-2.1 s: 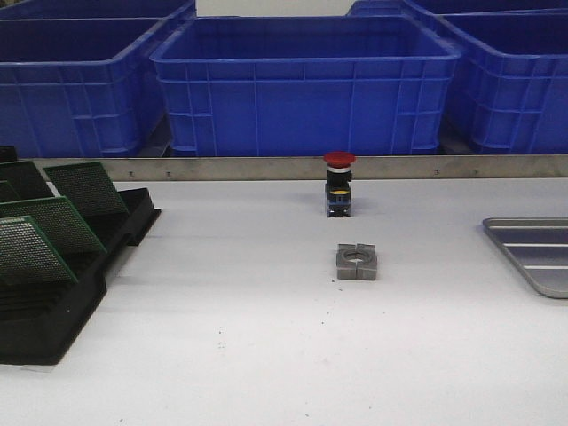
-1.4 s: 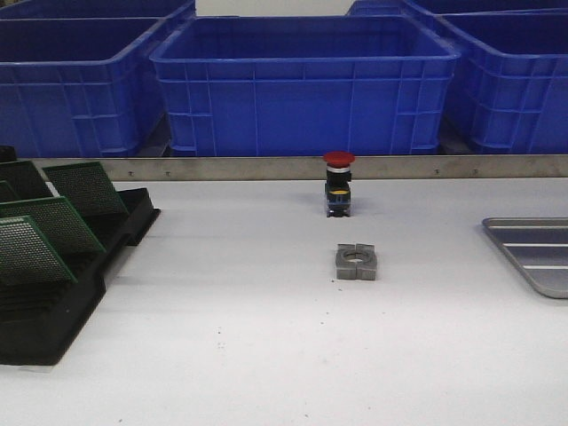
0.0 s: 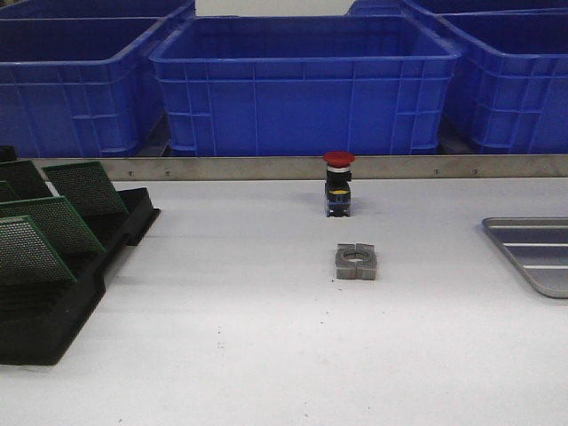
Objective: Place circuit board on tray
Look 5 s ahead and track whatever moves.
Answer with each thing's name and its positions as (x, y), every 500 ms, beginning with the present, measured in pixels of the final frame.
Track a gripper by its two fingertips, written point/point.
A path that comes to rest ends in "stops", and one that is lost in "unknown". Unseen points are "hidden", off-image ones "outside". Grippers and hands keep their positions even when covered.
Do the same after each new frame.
green perforated circuit board: hidden hidden hidden hidden (12, 154) (119, 166) (233, 201) (240, 187) stops
robot's left gripper: outside outside outside outside outside (118, 139)/(118, 139) (236, 173)/(236, 173) (243, 159)/(243, 159) (245, 155)/(245, 155) stops
robot's right gripper: outside outside outside outside outside outside outside outside outside (442, 116)/(445, 128) (303, 154)/(312, 166)

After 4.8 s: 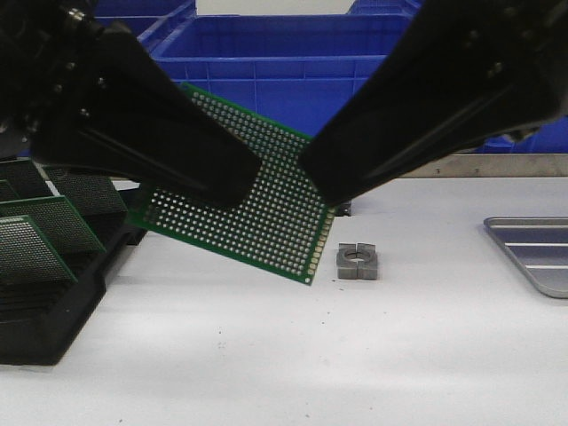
green perforated circuit board: (241, 184) (240, 193) (407, 209) (532, 192) (559, 239) (560, 252) stops
green perforated circuit board: (23, 252) (23, 252) (23, 252) (23, 252) (23, 252) (23, 252) (23, 252) (23, 252) (17, 249) (145, 198) (257, 168)
robot's left gripper: (245, 155)/(245, 155) (242, 158)/(247, 155) (204, 96)/(217, 89) (162, 100)/(173, 116) (136, 109)/(143, 139) (60, 148)/(50, 195) (19, 184)/outside (37, 235)/(21, 277) (22, 239)/(21, 240) (155, 132)/(155, 132) (286, 137)/(286, 137)
robot's right gripper: (331, 138)/(341, 155) (310, 167)/(310, 167) (443, 188)/(443, 188) outside outside outside outside outside outside (531, 105)/(565, 108) (433, 143)/(432, 135)

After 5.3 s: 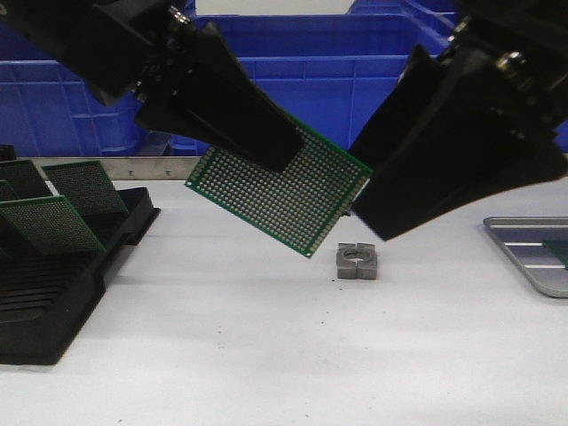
green perforated circuit board: (279, 180) (278, 180) (324, 188) (460, 193) (557, 195) (556, 225) (555, 254) (555, 260) stops
robot's left gripper: (293, 131)/(293, 131) (294, 130)/(294, 130) (282, 123)/(296, 138) (273, 111)/(284, 132) (273, 111)/(284, 133) (272, 109)/(284, 131) outside outside outside outside outside
robot's right gripper: (370, 182)/(368, 153) (319, 189)/(321, 187) (338, 211)/(338, 211) (495, 182)/(496, 183) outside outside outside outside outside outside outside

